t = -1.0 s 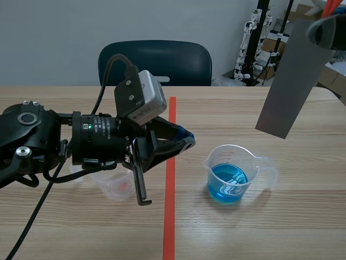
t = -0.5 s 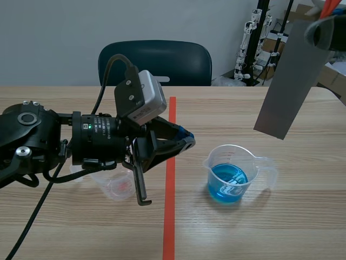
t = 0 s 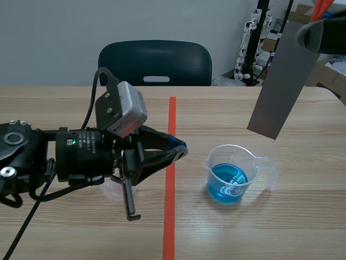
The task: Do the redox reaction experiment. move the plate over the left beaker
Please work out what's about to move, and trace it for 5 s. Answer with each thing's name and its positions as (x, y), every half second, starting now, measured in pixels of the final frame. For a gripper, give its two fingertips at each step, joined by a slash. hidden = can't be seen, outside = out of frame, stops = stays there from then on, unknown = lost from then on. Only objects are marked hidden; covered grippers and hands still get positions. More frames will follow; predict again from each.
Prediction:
grey metal plate: (285, 77) (267, 70) (234, 71) (190, 75) (147, 79) (117, 78) (95, 74) (73, 70) (76, 79) (83, 82) (84, 82)
robot's left gripper: (185, 151)/(185, 151) (96, 168)/(96, 168) (22, 226)/(22, 226) (20, 240)/(28, 249) (31, 227)/(73, 253) (28, 225)/(71, 247) outside (16, 230)/(62, 245) stops
robot's right gripper: (304, 32)/(304, 32) (284, 24)/(284, 24) (245, 26)/(246, 26) (192, 33)/(192, 33) (145, 43)/(146, 42) (96, 30)/(97, 29) (66, 18)/(67, 17) (55, 22)/(57, 21) (64, 35)/(66, 34) (66, 37)/(67, 36) (70, 38)/(72, 37)

